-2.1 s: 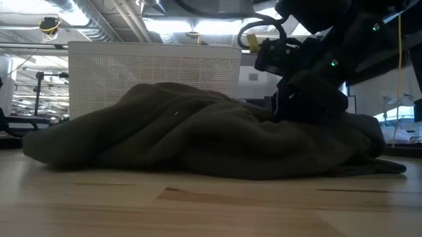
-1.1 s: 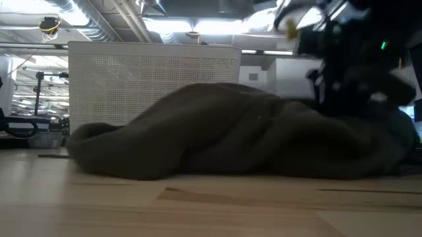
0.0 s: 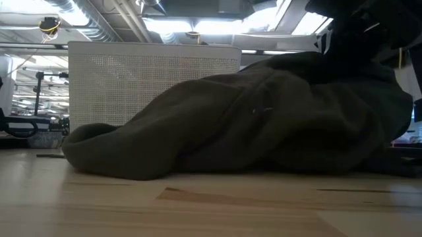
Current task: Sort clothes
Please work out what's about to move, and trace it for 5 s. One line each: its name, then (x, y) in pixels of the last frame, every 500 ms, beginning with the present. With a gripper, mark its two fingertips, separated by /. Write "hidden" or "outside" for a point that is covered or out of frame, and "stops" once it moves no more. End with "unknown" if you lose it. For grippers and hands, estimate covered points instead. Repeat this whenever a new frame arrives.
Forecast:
dark green hoodie: (257, 122) (260, 109) (263, 97) (245, 64) (213, 35) (196, 45) (186, 70) (185, 76) stops
right gripper: (327, 82)/(323, 79) (319, 55)/(315, 53) (310, 29)/(306, 26) outside outside outside outside (214, 24)/(211, 20) outside outside outside

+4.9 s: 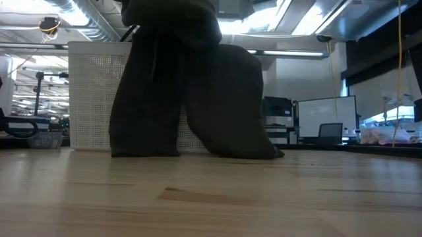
right gripper: outside outside (330, 96)/(316, 93) (316, 118)/(307, 109) (312, 130)/(302, 117) (308, 142)/(297, 125) (295, 148)/(286, 130) (276, 146)/(271, 132) (286, 145)/(278, 133) (284, 144)/(276, 133) (274, 144)/(269, 132)

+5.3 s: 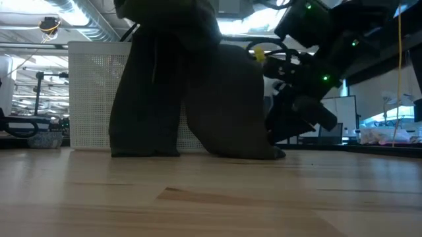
dark green hoodie: (183, 75) (177, 71) (170, 64) (163, 58) (156, 62) (155, 61) (154, 60) (152, 67) stops
right gripper: (268, 144)/(264, 132) (229, 104)/(226, 97) (206, 80)/(203, 76) outside (177, 67)/(175, 64) (181, 42)/(178, 39) (183, 24)/(181, 21) (176, 61)/(174, 58) (201, 28)/(198, 21) (231, 12)/(229, 4) (262, 17)/(261, 13)

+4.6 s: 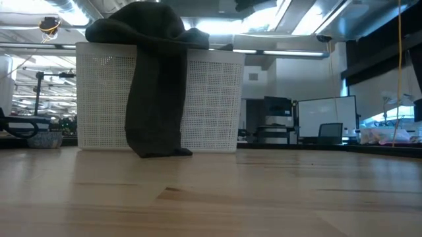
dark green hoodie: (152, 69) (152, 69) (152, 69) (152, 69) (150, 69) (148, 69) (141, 54) (146, 71) (148, 73) stops
left gripper: outside outside outside outside outside outside outside outside outside (113, 28)/(115, 17) (92, 86)/(93, 79)
right gripper: (237, 11)/(235, 2) (268, 18)/(267, 15) (267, 53)/(264, 49) (201, 106)/(198, 103) (175, 100)/(173, 97) (150, 90)/(149, 87) (155, 12)/(153, 9) (190, 7)/(187, 3) (220, 15)/(216, 11) (234, 28)/(229, 23) (207, 63)/(205, 55)

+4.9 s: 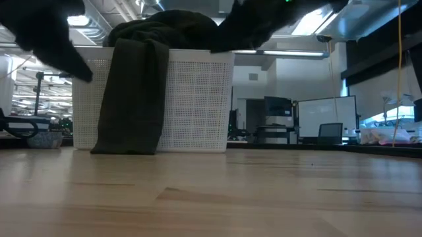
dark green hoodie: (149, 74) (149, 74) (149, 74) (150, 77) (153, 81) (156, 85) (156, 91) stops
left gripper: (89, 81)/(92, 74) (105, 107)/(100, 100) (125, 96)/(123, 92) (137, 86)/(136, 83) (142, 76)/(143, 73) (148, 66)/(150, 64) (147, 76)/(149, 74) (140, 76)/(143, 74) (131, 48)/(135, 46) outside outside
right gripper: (212, 53)/(210, 43) (190, 105)/(187, 101) (190, 107)/(188, 103) (192, 108)/(189, 104) (194, 110)/(191, 105) (195, 111)/(192, 106) (197, 113)/(193, 108) (197, 113)/(194, 109) (211, 83)/(207, 77) outside outside

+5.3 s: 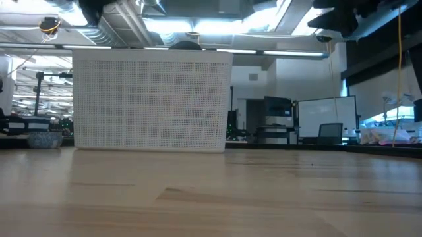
left gripper: (92, 26)/(97, 23) (96, 28)/(104, 34) (100, 31)/(111, 44) (100, 35)/(113, 52) (99, 39)/(106, 50) (103, 45)/(102, 48) (104, 51)/(104, 54) stops
right gripper: (308, 24)/(313, 5) (314, 37)/(320, 17) (320, 49)/(327, 29) (329, 56)/(337, 39) (339, 51)/(345, 42) (341, 45)/(343, 41) stops

